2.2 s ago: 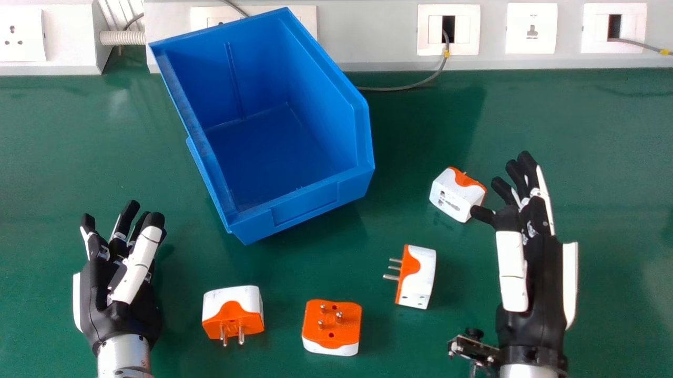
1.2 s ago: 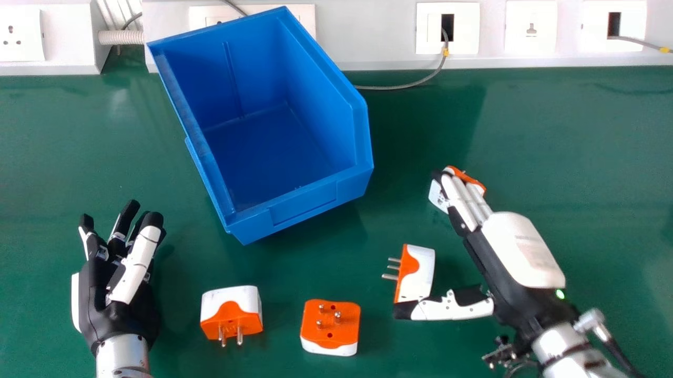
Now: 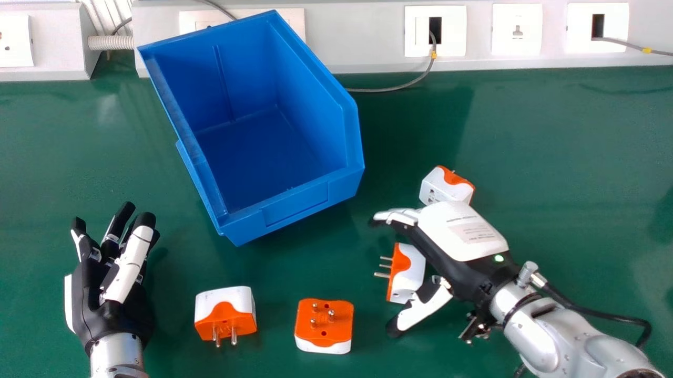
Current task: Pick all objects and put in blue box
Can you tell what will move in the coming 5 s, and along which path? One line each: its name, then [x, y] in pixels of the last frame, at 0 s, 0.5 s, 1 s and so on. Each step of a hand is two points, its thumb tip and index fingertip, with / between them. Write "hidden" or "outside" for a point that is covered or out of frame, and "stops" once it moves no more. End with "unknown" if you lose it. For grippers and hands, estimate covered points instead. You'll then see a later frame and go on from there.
white and orange plug adapter: [413, 276] [409, 275] [410, 275] [385, 177] [325, 57] [276, 45] [298, 87] [287, 122] [274, 114] stops
left robot hand: [146, 216]/[129, 206] [154, 214]/[135, 204] [157, 214]/[139, 203] [158, 213]/[140, 201] stops
right robot hand: [391, 331]/[371, 223] [387, 319]/[379, 256] [387, 317]/[380, 258] [355, 225]/[348, 155] [290, 119]/[270, 34] [255, 100]/[222, 26] [293, 129]/[261, 75] [300, 159]/[230, 58] [268, 137]/[212, 9] [335, 139]/[323, 0] [403, 180]/[413, 49]

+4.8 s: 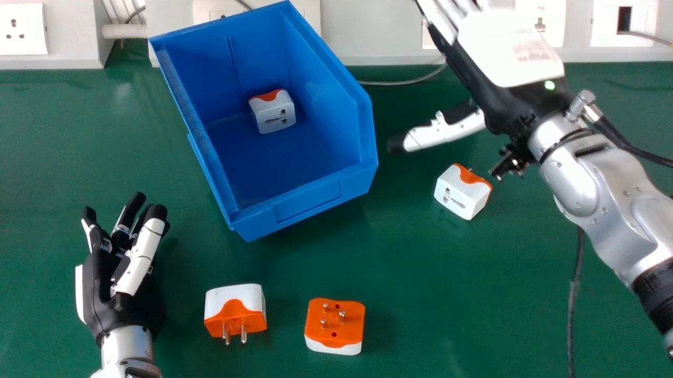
white and orange plug adapter: [457, 193] [457, 193] [457, 193] [472, 211] [487, 232] [487, 232] [487, 232] [487, 232] [486, 231] [482, 224] [476, 219]
right robot hand: [391, 145]/[408, 0] [420, 232]/[422, 122] [445, 267]/[425, 173] [448, 245]/[432, 184] [426, 212]/[425, 178] [432, 210]/[419, 164] [452, 235]/[428, 161] [471, 261]/[437, 159] [492, 286]/[456, 182] [489, 273]/[441, 174] [482, 259]/[453, 204]

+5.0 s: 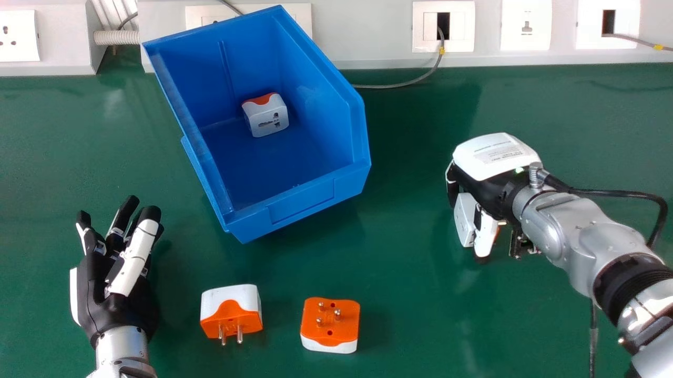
white and orange plug adapter: [476, 219] [453, 196] [424, 79] [349, 24] [296, 87] [304, 117] [293, 145] [289, 156] stops
right robot hand: [482, 259]/[453, 204] [456, 233]/[432, 180] [413, 124]/[402, 67] [339, 75]/[324, 0] [303, 129]/[264, 61] [310, 147]/[264, 67] [293, 154]/[240, 23] [297, 198]/[262, 44] [315, 267]/[314, 109] [318, 344]/[317, 208] [319, 377]/[282, 275]

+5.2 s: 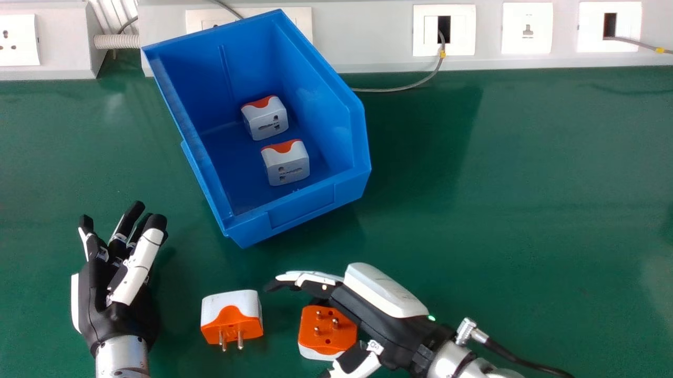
white and orange plug adapter: [331, 327] [330, 325] [329, 324] [327, 328] [319, 349] stops
right robot hand: [321, 377]/[267, 288] [316, 361]/[282, 284] [312, 343]/[296, 280] [310, 302]/[310, 246] [320, 164]/[321, 91] [318, 173]/[318, 101] [323, 270]/[308, 172] [313, 331]/[306, 208] [299, 377]/[306, 231] [329, 377]/[315, 252] [324, 377]/[310, 295]

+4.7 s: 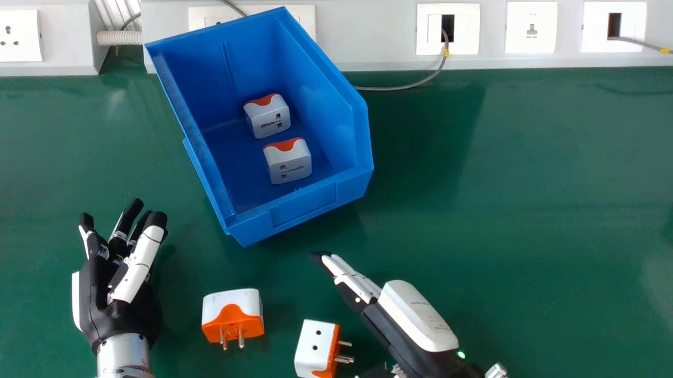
white and orange plug adapter: [289, 156] [289, 156] [289, 156] [289, 156] [289, 156] [289, 156] [289, 156] [280, 146] [266, 144] stops
white and orange plug adapter: [319, 349] [321, 353] [343, 255] [366, 156] [336, 135] [306, 114] [276, 93] [321, 163] [293, 168] stops
right robot hand: [331, 377]/[313, 256] [319, 377]/[308, 320] [328, 286]/[332, 217] [338, 193]/[356, 113] [314, 172]/[322, 97] [291, 151]/[287, 80] [267, 129]/[252, 63] [306, 134]/[281, 66] [257, 150]/[252, 0] [251, 236]/[255, 22] [268, 311]/[270, 87]

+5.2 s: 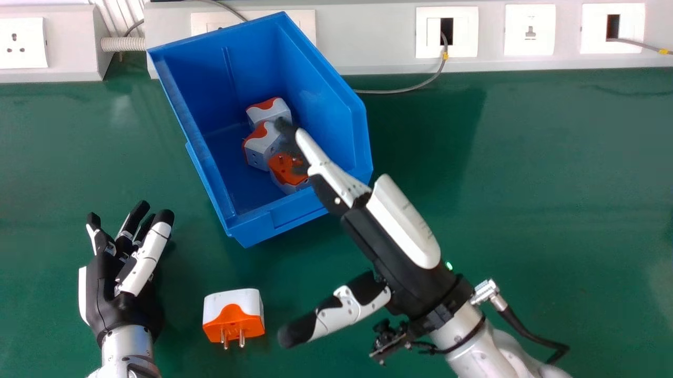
white and orange plug adapter: [232, 314] [232, 314] [232, 314] [232, 314] [232, 314] [232, 314] [232, 314] [227, 316] [233, 328] [241, 318] [245, 296]
right robot hand: [282, 338]/[280, 124] [280, 377]/[238, 224] [273, 377]/[211, 278] [268, 377]/[202, 282] [264, 377]/[193, 285] [260, 377]/[186, 288] [261, 377]/[193, 289] [252, 377]/[185, 294] [242, 377]/[196, 316] [230, 359]/[213, 304] [221, 334]/[222, 273]

